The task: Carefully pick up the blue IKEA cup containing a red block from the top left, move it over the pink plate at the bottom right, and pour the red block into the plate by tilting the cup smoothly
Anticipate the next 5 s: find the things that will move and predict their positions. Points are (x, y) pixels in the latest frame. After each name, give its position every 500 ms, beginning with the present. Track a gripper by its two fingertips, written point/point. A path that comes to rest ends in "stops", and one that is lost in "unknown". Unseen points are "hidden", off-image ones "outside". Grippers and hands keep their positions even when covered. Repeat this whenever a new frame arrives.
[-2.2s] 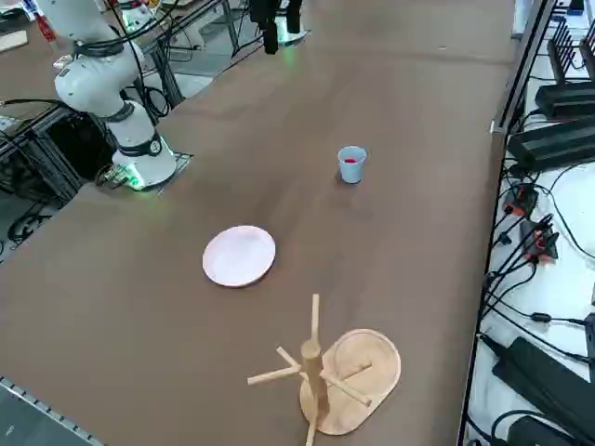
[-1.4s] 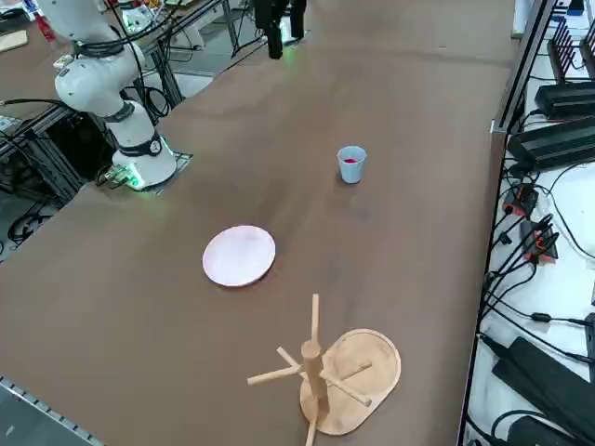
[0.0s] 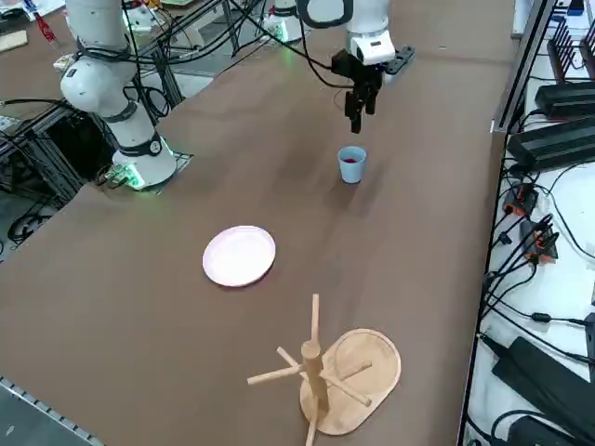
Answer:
blue cup: (351, 164) (351, 164) (351, 164) (351, 164) (351, 164) (351, 164) (352, 163) (353, 163) (350, 164) (347, 164) (336, 163)
red block: (351, 166) (351, 166) (351, 166) (351, 166) (351, 166) (351, 166) hidden hidden hidden (346, 166) (335, 165)
gripper: (355, 132)/(370, 114) (360, 146)/(375, 128) (355, 147)/(370, 130) (352, 149)/(367, 132) (350, 152)/(365, 135) (350, 156)/(365, 139) (349, 162)/(364, 146) (354, 162)/(361, 154) (356, 159)/(357, 158) (356, 159)/(357, 158) (348, 151)/(349, 150)

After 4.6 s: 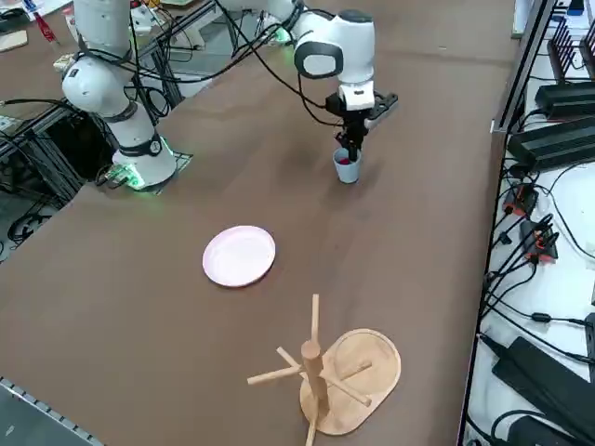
blue cup: (347, 164) (333, 162) (319, 160) (305, 157) (287, 171) (270, 186) (260, 185) (251, 184) (243, 184) (237, 185) (237, 186)
red block: (346, 166) (332, 164) (317, 162) (303, 160) (287, 174) (271, 189) (261, 188) (251, 187) (243, 187) (235, 188) (235, 190)
gripper: (354, 158)/(355, 158) (346, 147)/(347, 146) (333, 134)/(334, 134) (312, 147)/(313, 146) (294, 162)/(294, 161) (275, 173)/(275, 172) (265, 179)/(265, 178) (252, 169)/(252, 167) (240, 172)/(240, 171) (233, 172)/(233, 171) (230, 173)/(230, 172)

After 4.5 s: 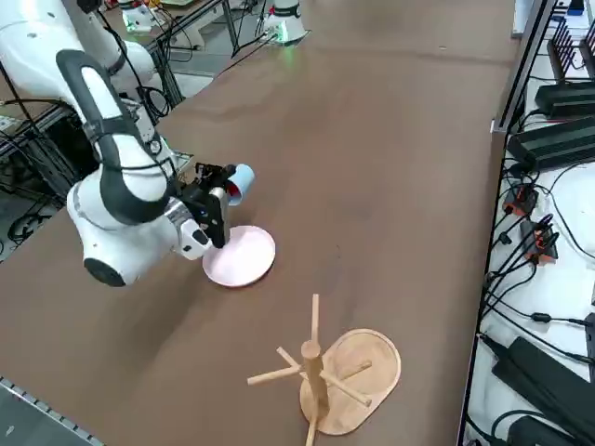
blue cup: (237, 185) (237, 186) (236, 186) (236, 188) (237, 191) (237, 194) (252, 194) (273, 192) (293, 190) (300, 178) (309, 159)
red block: (235, 188) (235, 190) (234, 192) (231, 206) (226, 231) (220, 256) (219, 262) stops
gripper: (233, 172)/(233, 171) (230, 173)/(230, 172) (232, 179)/(231, 178) (230, 176)/(230, 175) (227, 181)/(227, 180) (226, 183)/(226, 182) (253, 191)/(253, 190) (280, 187)/(280, 186) (299, 181)/(299, 180) (303, 174)/(304, 173) (315, 156)/(316, 155)

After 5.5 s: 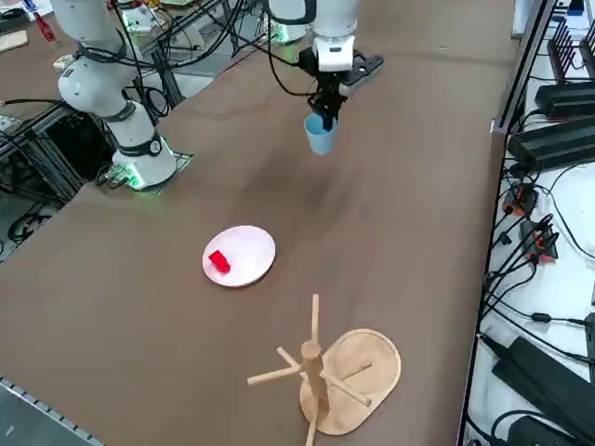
blue cup: (321, 134) (324, 149) (329, 158) (333, 164) stops
gripper: (329, 128)/(330, 127) (333, 141)/(334, 141) (341, 154)/(342, 153) (343, 162)/(344, 162) (343, 164)/(345, 164) (338, 168)/(352, 163) (352, 159)/(366, 153) (362, 135)/(390, 122) (365, 128)/(392, 114) (352, 139)/(373, 119) (304, 109)/(326, 86)

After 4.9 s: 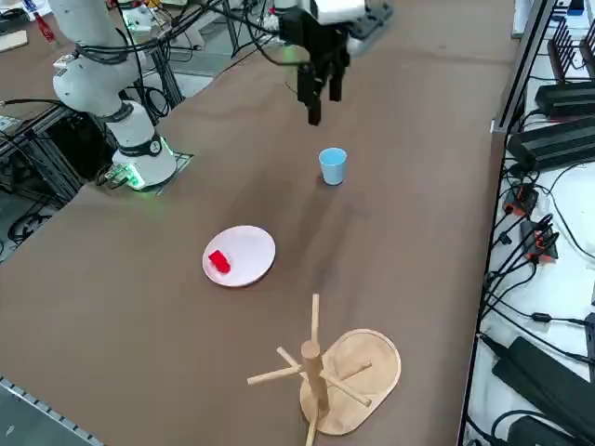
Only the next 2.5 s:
gripper: (314, 123)/(336, 100) (281, 80)/(309, 59) (261, 86)/(294, 65) (265, 81)/(297, 60) (269, 78)/(299, 57) (268, 73)/(298, 52)

